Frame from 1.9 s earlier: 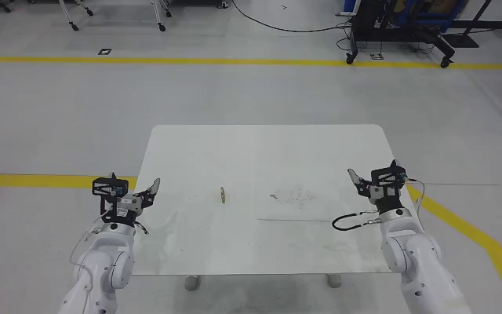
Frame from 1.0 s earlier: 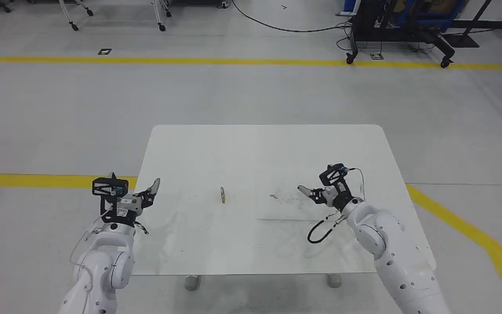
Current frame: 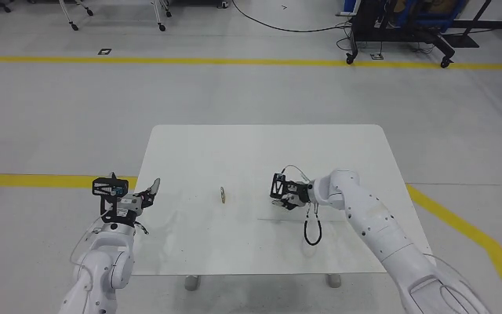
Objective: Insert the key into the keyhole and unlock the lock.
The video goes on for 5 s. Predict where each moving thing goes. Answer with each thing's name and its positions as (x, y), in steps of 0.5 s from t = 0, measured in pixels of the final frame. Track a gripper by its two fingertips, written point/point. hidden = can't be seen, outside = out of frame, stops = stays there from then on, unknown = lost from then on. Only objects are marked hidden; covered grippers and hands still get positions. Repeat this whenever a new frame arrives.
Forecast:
small silver key: (274, 196) (274, 196) (273, 188) (275, 187) (277, 187) (282, 185) (284, 183) (286, 177) (290, 170) (280, 167) (278, 162)
robot's left gripper: (113, 175)/(164, 180) (113, 175)/(164, 180) (113, 175)/(164, 180) (113, 175)/(164, 180) (162, 146)/(209, 171) (244, 138)/(269, 177) (256, 149)/(270, 187) (249, 145)/(266, 180) (197, 123)/(236, 150) (201, 123)/(236, 150) (205, 131)/(239, 154)
robot's right gripper: (273, 205)/(275, 191) (270, 196)/(270, 195) (271, 189)/(271, 189) (274, 187)/(274, 186) (275, 185)/(275, 185) (283, 184)/(284, 184) (282, 182)/(282, 181) (284, 174)/(284, 174) (292, 169)/(292, 169) (281, 164)/(281, 164) (280, 160)/(280, 160)

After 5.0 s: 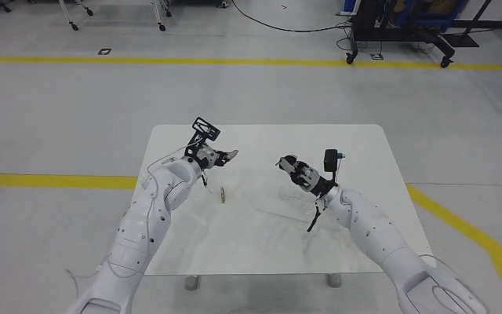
small silver key: (278, 162) (273, 156) (268, 157) (263, 158) (260, 159) (257, 157) (258, 159) (260, 167) (262, 176) (263, 184) (285, 178)
robot's left gripper: (205, 131)/(239, 154) (236, 142)/(246, 153) (249, 152)/(255, 160) (257, 158)/(261, 162) (260, 160)/(260, 161) (256, 157)/(256, 157) (251, 152)/(251, 152) (260, 174)/(260, 174) (263, 183)/(263, 183) (262, 183)/(262, 183) (247, 165)/(253, 172)
robot's right gripper: (280, 160)/(280, 160) (276, 152)/(276, 152) (267, 153)/(267, 153) (262, 155)/(262, 155) (260, 156)/(260, 156) (257, 161)/(257, 161) (262, 166)/(263, 158) (259, 191)/(260, 179) (265, 188)/(265, 184) (263, 184)/(263, 184) (282, 174)/(282, 174)

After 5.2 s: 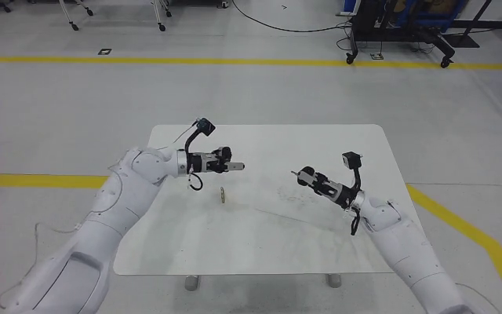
small silver key: (296, 173) (300, 175) (300, 175) (300, 175) (300, 175) (296, 175) (288, 174) (275, 170) (261, 165) (252, 162) (259, 164)
brass padlock: (223, 195) (223, 195) (223, 195) (223, 195) (227, 190) (236, 179) (244, 169) (244, 166) (242, 166) (241, 165) (245, 160)
robot's left gripper: (230, 155)/(243, 167) (212, 175)/(242, 195) (213, 186)/(230, 194) (220, 191)/(229, 195) (226, 191)/(227, 192) (230, 161)/(231, 161) (239, 165)/(239, 165) (246, 156)/(246, 156) (250, 167)/(250, 166) (245, 159)/(245, 159) (252, 158)/(252, 158)
robot's right gripper: (298, 173)/(298, 173) (302, 174)/(302, 174) (302, 174)/(302, 174) (302, 174)/(302, 174) (302, 174)/(302, 174) (302, 174)/(302, 174) (292, 175)/(292, 175) (273, 160)/(273, 160) (261, 149)/(261, 149) (255, 159)/(255, 159) (262, 159)/(262, 159)

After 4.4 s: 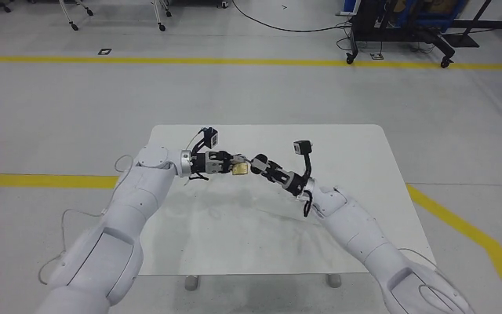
small silver key: (250, 162) (257, 163) (264, 165) (263, 156) (257, 157) (258, 154) (258, 152) (258, 152) (256, 150) (253, 143) (253, 147)
brass padlock: (240, 166) (244, 161) (248, 155) (252, 143) (249, 141) (250, 141) (251, 143) (252, 144) (250, 142) stops
robot's left gripper: (247, 161)/(247, 161) (251, 160)/(251, 160) (253, 151)/(253, 151) (255, 138)/(255, 138) (252, 135)/(252, 135) (253, 137)/(253, 136) (254, 138)/(254, 137) (255, 140)/(255, 140) (252, 139)/(252, 139) (250, 130)/(250, 130) (253, 132)/(253, 132)
robot's right gripper: (251, 160)/(251, 160) (256, 160)/(256, 160) (267, 164)/(267, 164) (266, 156)/(266, 156) (260, 156)/(260, 156) (260, 152)/(260, 152) (260, 151)/(260, 152) (259, 149)/(260, 151) (261, 150)/(264, 159) (274, 152)/(257, 164) (263, 147)/(257, 154)

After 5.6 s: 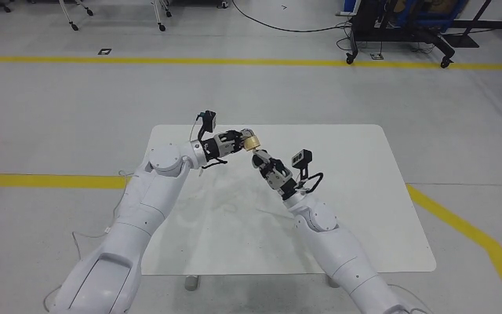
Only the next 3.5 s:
small silver key: (254, 149) (256, 151) (256, 152) (255, 156) (268, 179) (283, 192) (293, 193) (299, 195)
brass padlock: (250, 140) (252, 141) (252, 141) (252, 145) (266, 167) (279, 181) (287, 184) (293, 187)
robot's left gripper: (255, 134)/(255, 134) (257, 136)/(257, 136) (257, 136)/(257, 135) (255, 136)/(255, 135) (272, 162)/(272, 162) (282, 178)/(283, 178) (278, 181)/(288, 175) (270, 162)/(282, 152)
robot's right gripper: (257, 149)/(257, 150) (256, 150)/(255, 150) (257, 150)/(257, 151) (269, 144)/(258, 153) (331, 139)/(314, 144) stops

